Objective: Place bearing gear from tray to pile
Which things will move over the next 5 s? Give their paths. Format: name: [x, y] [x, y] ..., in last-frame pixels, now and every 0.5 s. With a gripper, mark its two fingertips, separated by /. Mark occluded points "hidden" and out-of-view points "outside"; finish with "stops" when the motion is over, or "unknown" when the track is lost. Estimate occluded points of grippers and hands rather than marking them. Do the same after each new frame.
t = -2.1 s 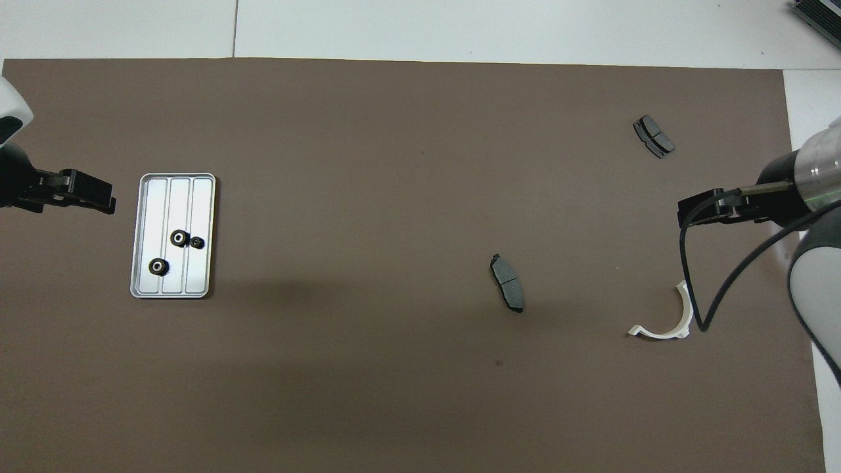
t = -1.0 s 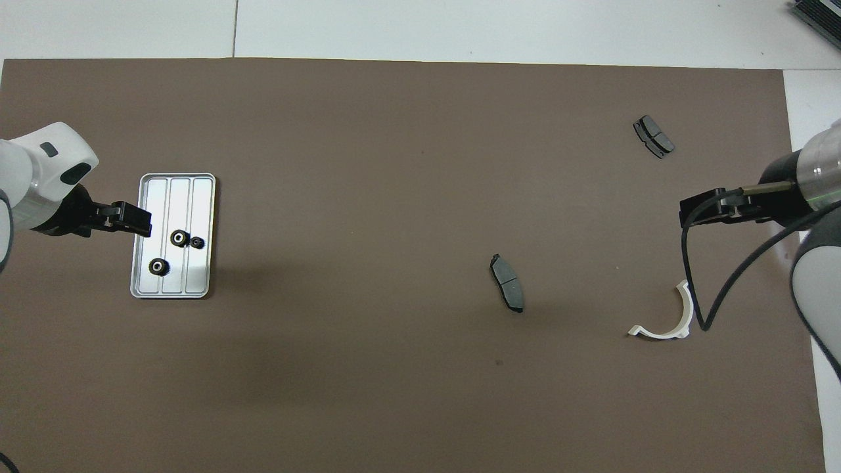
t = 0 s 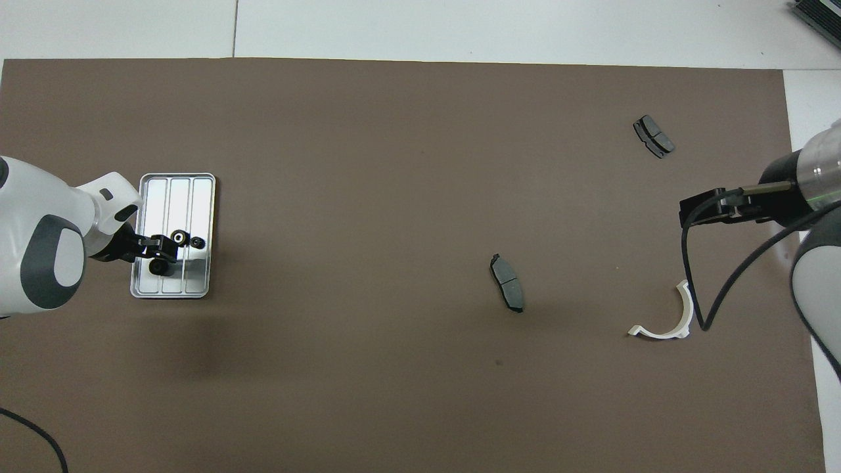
black bearing gear: [158, 267] [158, 267] [158, 267] [158, 267] [158, 259] [205, 247] [254, 239] hidden hidden [377, 259] [377, 259]
robot's left gripper: [171, 255]/[131, 255] [167, 259]/[140, 259] [168, 263]/[143, 263] [165, 263]/[148, 263] [165, 260]/[148, 260] [188, 228]/[170, 230] [283, 235]/[266, 240] [367, 236]/[351, 244] [388, 244]/[362, 255] [319, 204]/[276, 222] [229, 211]/[191, 218]
robot's right gripper: [757, 214]/[687, 218] [757, 214]/[687, 218] [757, 214]/[687, 218] [757, 214]/[687, 218] [757, 214]/[687, 218] [757, 214]/[687, 218] [757, 214]/[687, 218] [757, 214]/[687, 218] [757, 214]/[687, 218] [756, 218]/[685, 223] [681, 216]/[614, 219]

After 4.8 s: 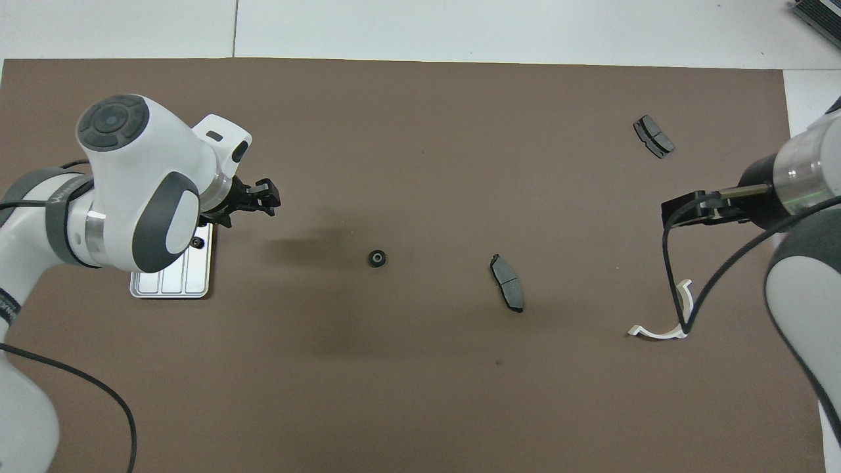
black bearing gear: hidden [179, 238] [179, 238] [179, 238] [178, 238] [176, 238] [166, 224] [198, 212] [280, 212] [364, 233] [395, 244]
robot's left gripper: [266, 208]/[226, 219] [189, 220]/[155, 222] [186, 222]/[154, 223] [188, 227]/[161, 228] [187, 230]/[165, 230] [183, 230]/[166, 230] [173, 215]/[155, 215] [200, 199]/[182, 201] [287, 200]/[270, 206] [371, 216]/[355, 223] [406, 234]/[386, 244]
robot's right gripper: [735, 214]/[666, 219] [603, 218]/[541, 217] [488, 224]/[435, 220] [423, 256]/[375, 253] [394, 253]/[364, 252] [394, 255]/[366, 254] [388, 255]/[372, 254] [409, 230]/[392, 229] [536, 213]/[518, 212] [619, 227]/[603, 228] [643, 230]/[627, 230]

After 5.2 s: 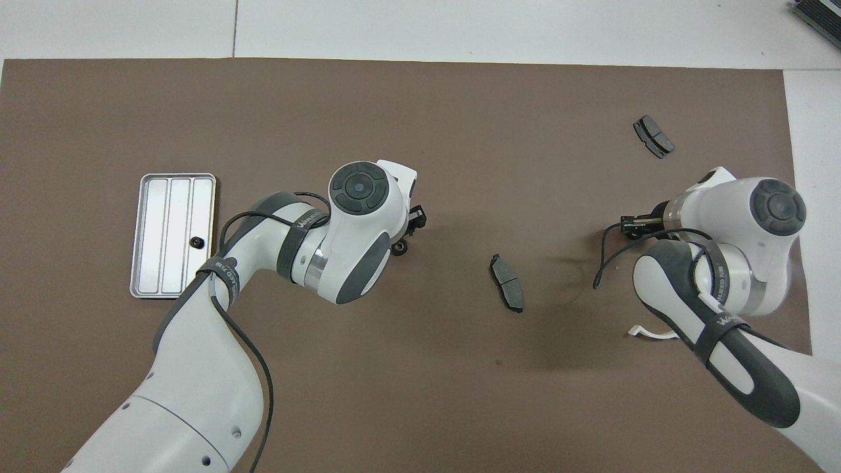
small black bearing gear: [197, 243] hidden [197, 243] [197, 243] [197, 243] [197, 243] [197, 243] [197, 243] [197, 240] [222, 222] hidden
robot's left gripper: [406, 228]/[377, 243] [324, 192]/[279, 209] [249, 215]/[210, 223] [196, 221]/[157, 233] [197, 218]/[163, 239] [203, 232]/[175, 251] [203, 237]/[182, 252] [201, 241]/[189, 250] [200, 241]/[191, 248] [209, 214]/[198, 221] [287, 220]/[276, 225]
robot's right gripper: [644, 226]/[625, 226] [605, 213]/[560, 211] [505, 222]/[458, 214] [445, 236]/[400, 229] [426, 242]/[388, 237] [417, 244]/[388, 241] [409, 244]/[393, 242] [425, 222]/[408, 220] [547, 211]/[529, 208] [580, 257]/[563, 256] [586, 271]/[557, 270]

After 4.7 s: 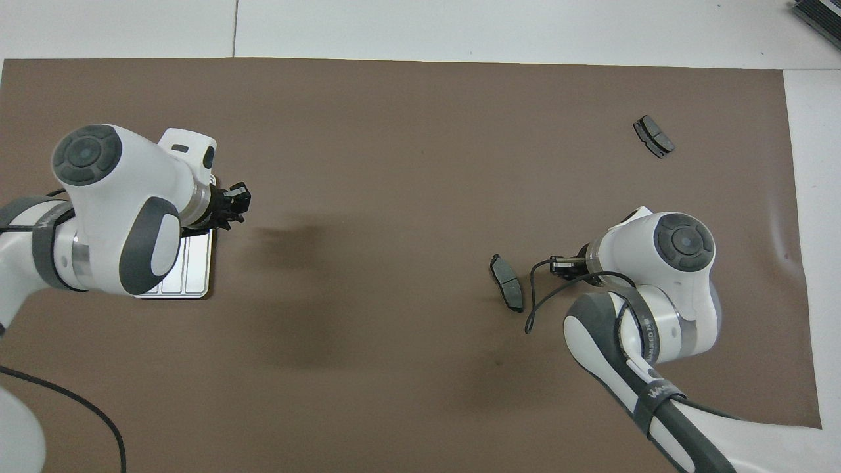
small black bearing gear: [236, 214] hidden hidden hidden [403, 259] hidden hidden hidden hidden hidden hidden
robot's left gripper: [237, 215]/[227, 221] [323, 221]/[311, 226] [406, 243]/[395, 246] [413, 245]/[389, 250] [348, 198]/[302, 213] [207, 190]/[150, 199] [137, 152]/[76, 160] [131, 170]/[62, 170] [141, 178]/[74, 184] [144, 186]/[77, 188] [144, 186]/[77, 188]
robot's right gripper: [579, 270]/[562, 269] [594, 258]/[551, 256] [597, 216]/[549, 213] [592, 184]/[542, 181] [519, 199]/[469, 194] [438, 229]/[391, 226] [415, 239]/[377, 239] [416, 246]/[385, 245] [421, 252]/[393, 251] [411, 255]/[397, 255] [411, 253]/[400, 252]

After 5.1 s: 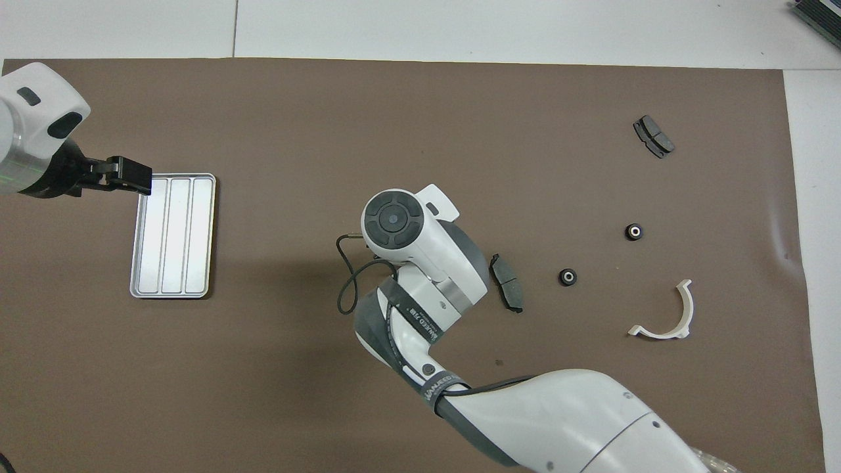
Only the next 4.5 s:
robot's left gripper: [144, 186]/[77, 188] [145, 186]/[79, 188] [148, 187]/[82, 188] [149, 189]/[84, 190] [150, 189]/[84, 190] [149, 186]/[84, 187] [152, 182]/[88, 180] [147, 180]/[83, 177] [126, 175]/[61, 175] [126, 175]/[60, 174]
robot's right gripper: [417, 245]/[406, 244] [505, 185]/[493, 184] [562, 178]/[551, 176] [598, 177]/[567, 170] [634, 158]/[583, 148] [702, 174]/[637, 173] [768, 195]/[694, 199] [776, 215]/[702, 221] [771, 227]/[697, 233] [771, 227]/[696, 228]

